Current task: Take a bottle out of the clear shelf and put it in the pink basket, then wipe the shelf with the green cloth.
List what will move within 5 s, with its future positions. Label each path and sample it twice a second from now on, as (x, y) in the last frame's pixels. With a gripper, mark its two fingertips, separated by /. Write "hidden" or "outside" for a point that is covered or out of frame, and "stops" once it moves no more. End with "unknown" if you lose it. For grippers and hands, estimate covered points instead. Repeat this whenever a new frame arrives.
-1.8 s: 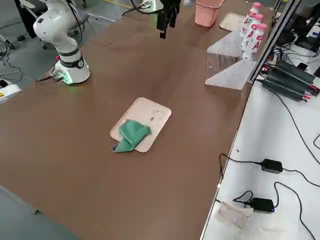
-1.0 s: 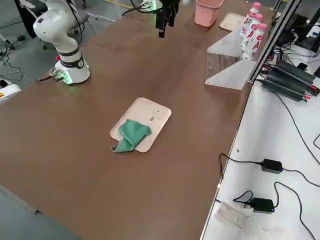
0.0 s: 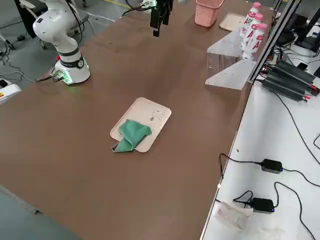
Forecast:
robot's left gripper: outside outside outside outside outside (248, 1)/outside (251, 2)/outside (254, 3)/(260, 1) (255, 5)/(261, 3) (257, 4)/(262, 2) (258, 3)/(263, 2)
robot's right gripper: (156, 36)/(165, 25) (158, 43)/(163, 31) (158, 67)/(159, 52) (150, 81)/(148, 64) (143, 119)/(137, 102) (143, 134)/(138, 116) (141, 146)/(136, 128) (142, 153)/(137, 135) (140, 150)/(136, 133) (141, 151)/(136, 134) (142, 148)/(138, 137)

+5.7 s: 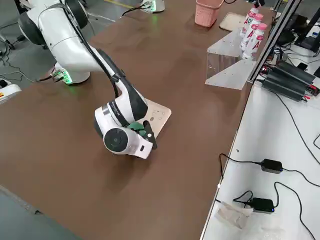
white bottle with pink cap: (250, 20) (250, 20) (250, 18) (249, 8) (248, 1) hidden hidden hidden hidden hidden hidden
green cloth: (131, 136) (131, 136) (132, 136) (132, 136) (132, 136) (132, 136) (131, 136) (134, 128) (149, 104) (174, 76) (195, 52)
robot's left gripper: (258, 4)/(264, 2) (256, 7)/(262, 5) (258, 7)/(261, 6) outside outside outside outside outside outside outside outside
robot's right gripper: (140, 144)/(139, 141) (142, 149)/(136, 135) (142, 147)/(137, 137) (142, 145)/(138, 138) (137, 139)/(137, 139) (135, 134)/(135, 133) (133, 131)/(133, 131) (137, 122)/(137, 121) (153, 94)/(152, 94) (176, 63)/(176, 62) (198, 39)/(198, 39)

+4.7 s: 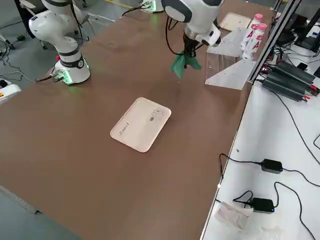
green cloth: (184, 64) (203, 44) (211, 35) (217, 29) (221, 35) (225, 41) (228, 43) (231, 44) (232, 44) stops
robot's right gripper: (186, 52)/(186, 51) (203, 34)/(203, 33) (211, 26)/(211, 25) (218, 20)/(217, 20) (222, 28)/(222, 28) (226, 33)/(225, 33) (230, 33)/(230, 33) (234, 34)/(233, 34) (236, 36)/(235, 36) (236, 34)/(236, 34) (235, 37)/(235, 37)

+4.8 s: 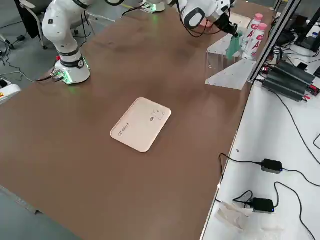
white bottle with pink cap: hidden (212, 1) (211, 4) (211, 5) (210, 7) stops
green cloth: (234, 46) (231, 49) (230, 52) (231, 53) (231, 55) (231, 53) stops
robot's right gripper: (237, 35)/(237, 35) (232, 40)/(232, 40) (232, 42)/(232, 42) (235, 43)/(235, 43) (233, 44)/(233, 44) (232, 40)/(231, 40) (231, 38)/(231, 38) (233, 40)/(233, 40) (236, 47)/(235, 47) (232, 43)/(232, 43) (230, 37)/(229, 36)

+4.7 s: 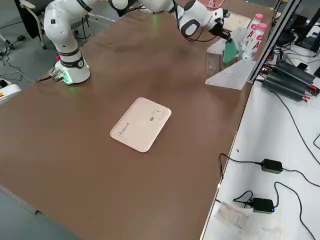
green cloth: (230, 51) (231, 52) (231, 53) (231, 56) (228, 51) (218, 46) (211, 45) (210, 48) (212, 52) (215, 56) (215, 56)
robot's right gripper: (231, 40)/(231, 40) (230, 35)/(229, 35) (233, 43)/(233, 43) (234, 50)/(234, 50) (230, 40)/(229, 40) (219, 38)/(218, 37) (214, 30)/(213, 29) (213, 40)/(213, 40) (214, 47)/(214, 46) (221, 46)/(221, 46) (220, 51)/(219, 50)

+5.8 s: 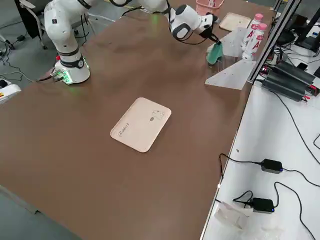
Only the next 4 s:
green cloth: (214, 53) (215, 58) (216, 62) (217, 64) (216, 59) (216, 54) (216, 60) (215, 57) (213, 51)
robot's right gripper: (220, 43)/(220, 43) (222, 45)/(222, 45) (224, 57)/(224, 57) (224, 60)/(224, 60) (219, 53)/(219, 53) (219, 43)/(219, 43) (223, 52)/(223, 52) (227, 56)/(227, 56) (224, 39)/(224, 39)

